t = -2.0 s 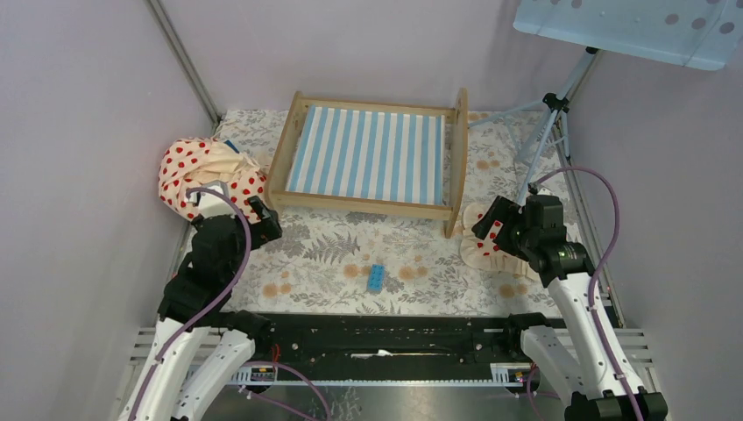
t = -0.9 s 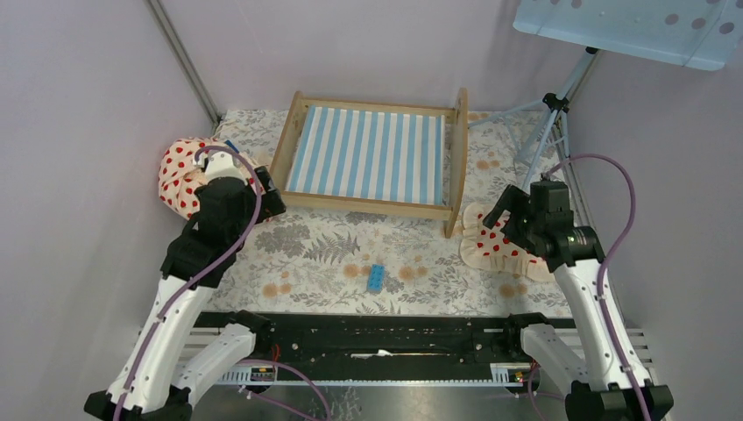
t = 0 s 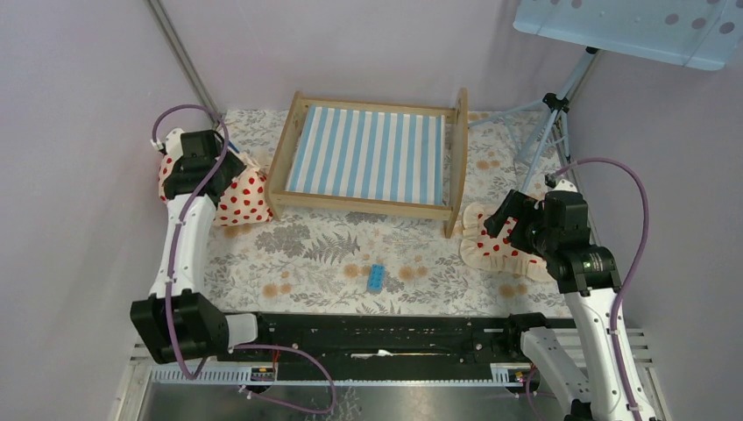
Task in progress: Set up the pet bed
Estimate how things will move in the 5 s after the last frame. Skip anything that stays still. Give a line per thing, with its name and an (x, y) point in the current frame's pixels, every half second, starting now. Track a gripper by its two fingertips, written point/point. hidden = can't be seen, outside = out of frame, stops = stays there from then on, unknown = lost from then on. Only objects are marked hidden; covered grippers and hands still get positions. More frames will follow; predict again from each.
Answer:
large red-dotted ruffled cushion: (216, 183) (216, 183) (214, 179) (210, 169) (252, 147) (336, 143) (350, 150) (354, 155) (355, 160) stops
robot's left gripper: (206, 195)/(232, 169) (218, 213)/(239, 185) (225, 207)/(236, 190) (219, 184)/(219, 183) (253, 69)/(253, 69) (386, 56)/(387, 56) (353, 65)/(353, 65) (383, 65)/(384, 65) (383, 96)/(413, 88) (247, 105)/(282, 89) (262, 141)/(296, 132)
robot's right gripper: (486, 222)/(518, 235) (484, 224)/(516, 236) (483, 226)/(514, 237) (483, 226)/(514, 237) (485, 225)/(516, 237) (485, 225)/(516, 236) (485, 225)/(516, 237) (485, 225)/(516, 237) (487, 225)/(519, 237) (475, 180)/(509, 190) (399, 169)/(434, 170)

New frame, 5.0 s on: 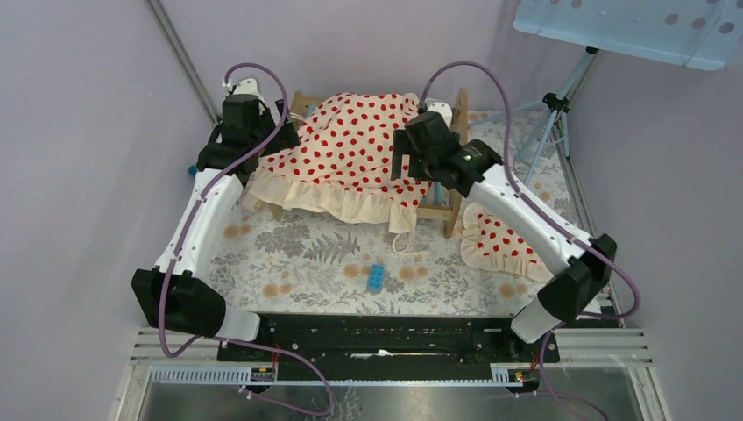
large red-dotted ruffled cushion: (355, 160) (355, 160) (355, 160) (359, 160) (365, 160) stops
robot's left gripper: (262, 142)/(295, 133) (273, 154)/(304, 148) (276, 165)/(306, 159) (285, 168)/(295, 166) (289, 175)/(290, 175) (284, 174)/(285, 174) (277, 172)/(303, 166) (296, 177)/(319, 173) (309, 174)/(310, 174) (287, 164)/(315, 158) (298, 174)/(322, 171)
robot's right gripper: (398, 168)/(434, 168) (402, 183)/(435, 187) (405, 192)/(429, 196) (421, 187)/(422, 187) (440, 178)/(441, 178) (446, 179)/(447, 179) (441, 184)/(446, 184) stops

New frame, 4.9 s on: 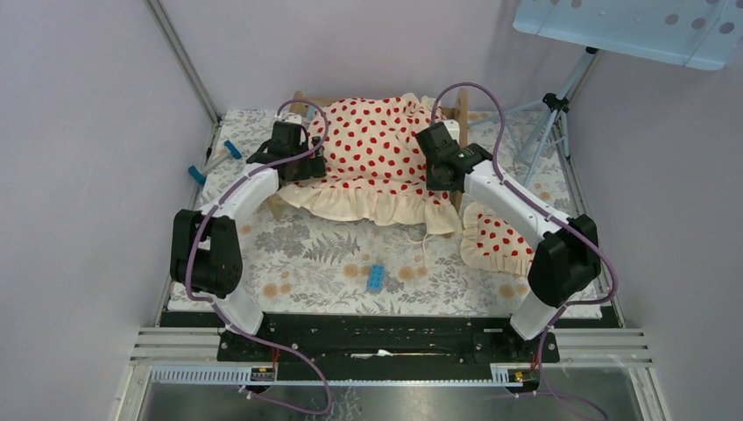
large red-dotted ruffled cushion: (370, 160) (370, 160) (366, 161) (367, 164) (366, 165) (366, 165) (366, 165) (366, 165) (366, 165) (366, 165) (344, 169)
wooden pet bed with striped base: (369, 158) (369, 158) (369, 158) (369, 158) (369, 158) (369, 158) (369, 158) (369, 158) (369, 158) (369, 158) (349, 160)
robot's left gripper: (296, 174)/(323, 170) (311, 174)/(312, 174) (303, 161)/(303, 161) (295, 176)/(296, 176) (292, 189)/(293, 189) (290, 190)/(290, 190) (290, 191)/(290, 191) (266, 192)/(292, 183) (247, 173)/(278, 160) (253, 186)/(285, 176) (259, 186)/(291, 179)
robot's right gripper: (436, 184)/(443, 184) (435, 186)/(443, 185) (436, 185)/(444, 184) (438, 183)/(445, 183) (442, 183)/(442, 183) (430, 177)/(448, 176) (432, 190)/(445, 189) (431, 169)/(454, 169) (451, 157)/(482, 158) (449, 168)/(468, 168) (417, 184)/(434, 183)

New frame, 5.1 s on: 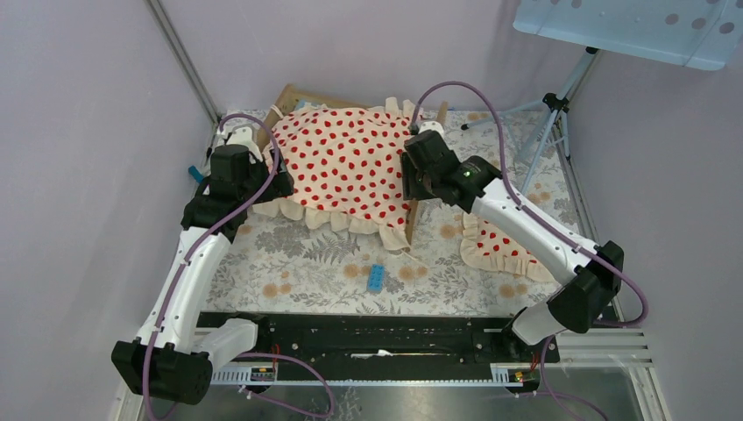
large red-dotted ruffled cushion: (338, 170) (329, 173) (327, 173) (326, 173) (320, 177) (327, 180) (361, 178) (351, 174) (339, 167) stops
wooden pet bed with striped base: (344, 160) (337, 164) (337, 164) (336, 164) (334, 168) (344, 175) (373, 183) (362, 186) (352, 181) stops
robot's left gripper: (260, 186)/(292, 179) (308, 157)/(341, 158) (397, 145)/(430, 154) (407, 157)/(423, 162) (409, 169)/(413, 171) (397, 199)/(401, 203) (405, 221)/(407, 227) (371, 225)/(373, 230) (332, 211)/(348, 227) (300, 218)/(327, 224) (286, 233)/(312, 231)
robot's right gripper: (405, 190)/(422, 187) (419, 194)/(451, 190) (465, 211)/(498, 211) (470, 215)/(497, 216) (471, 221)/(497, 220) (467, 224)/(494, 223) (465, 225)/(492, 225) (457, 227)/(486, 226) (449, 218)/(482, 218) (448, 174)/(482, 178) (434, 174)/(465, 177)

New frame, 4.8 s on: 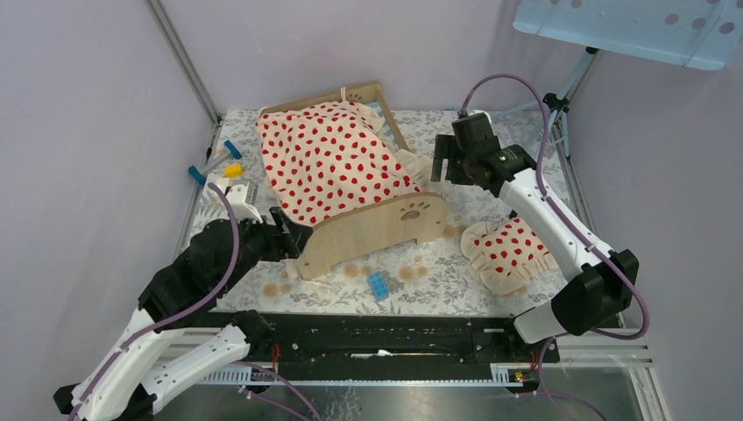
large red-dotted ruffled cushion: (338, 166) (338, 166) (338, 166) (338, 166) (339, 166) (342, 168) (341, 173) (340, 178) (339, 182) (338, 187) (337, 192)
wooden pet bed with striped base: (352, 180) (352, 180) (352, 180) (352, 180) (352, 180) (351, 182) (349, 183) (347, 185) (345, 187) stops
blue toy brick: (378, 285) (378, 285) (378, 285) (378, 285) (378, 285) (379, 285) (383, 287) (386, 289) (390, 291) (393, 293) (397, 295)
robot's left gripper: (286, 228)/(311, 228) (287, 234)/(312, 233) (290, 236)/(313, 236) (298, 233)/(322, 236) (318, 226)/(340, 235) (353, 239)/(371, 251) (423, 218)/(443, 234) (391, 186)/(421, 205) (354, 220)/(382, 235) (390, 234)/(412, 259) (406, 235)/(416, 252)
robot's right gripper: (436, 174)/(467, 176) (435, 176)/(466, 178) (436, 179)/(466, 181) (442, 174)/(472, 176) (446, 226)/(465, 231) (426, 204)/(444, 210) (431, 145)/(449, 154) (470, 150)/(496, 161) (439, 220)/(461, 223) (448, 230)/(470, 234) (449, 233)/(472, 237)

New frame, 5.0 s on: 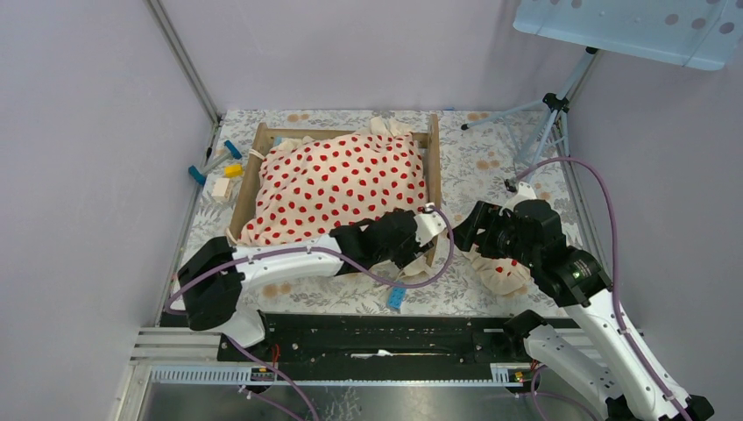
robot's left gripper: (407, 236)/(416, 250) (409, 233)/(409, 234) (382, 200)/(383, 201) (357, 192)/(358, 192) (368, 193)/(368, 193) (376, 179)/(376, 179) stops
robot's right gripper: (449, 233)/(472, 237) (455, 236)/(479, 239) (450, 222)/(470, 220) (396, 218)/(410, 211) (393, 221)/(406, 217) (397, 222)/(410, 218) (392, 217)/(404, 215) (402, 212)/(409, 211) (390, 215)/(402, 212) (391, 218)/(397, 217) (398, 213)/(400, 213)

